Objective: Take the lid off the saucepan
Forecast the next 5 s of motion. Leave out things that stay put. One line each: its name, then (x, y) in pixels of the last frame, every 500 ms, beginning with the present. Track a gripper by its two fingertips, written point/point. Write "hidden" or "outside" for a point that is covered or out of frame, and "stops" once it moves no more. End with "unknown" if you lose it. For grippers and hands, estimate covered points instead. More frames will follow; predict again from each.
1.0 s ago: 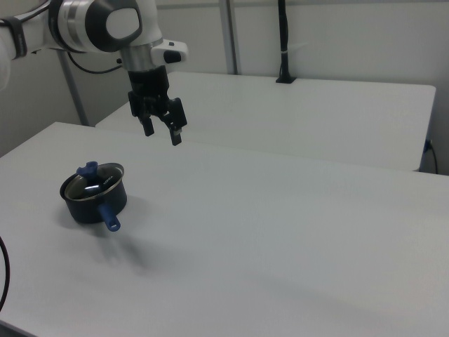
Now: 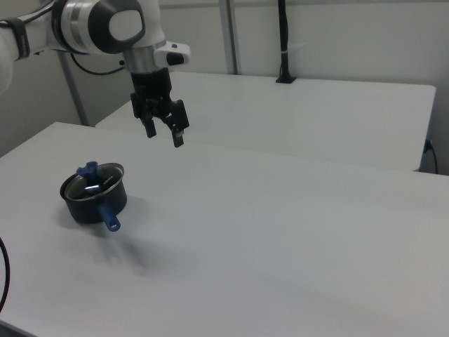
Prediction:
glass lid with blue knob: (94, 180) (94, 180) (94, 180) (94, 180) (93, 180) (92, 180) (91, 180) (113, 169) (162, 180) (226, 206) (233, 217)
gripper: (178, 145)/(154, 137) (141, 136)/(115, 130) (108, 144)/(86, 139) (95, 162)/(75, 158) (94, 168)/(76, 166) (95, 172)/(81, 170) (95, 171)/(82, 169) (109, 156)/(97, 153) (173, 167)/(160, 161) (232, 199)/(218, 191) (254, 220)/(239, 212)

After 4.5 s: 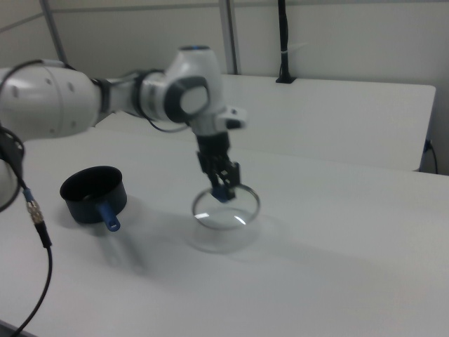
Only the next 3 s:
glass lid with blue knob: (226, 206) (232, 217) (238, 228) (239, 230) (237, 229) stops
gripper: (229, 196)/(215, 189) (254, 220)/(239, 212) (249, 223)/(234, 216) (243, 220)/(222, 212) (237, 204)/(215, 195) (180, 154)/(158, 147) (171, 146)/(146, 139)

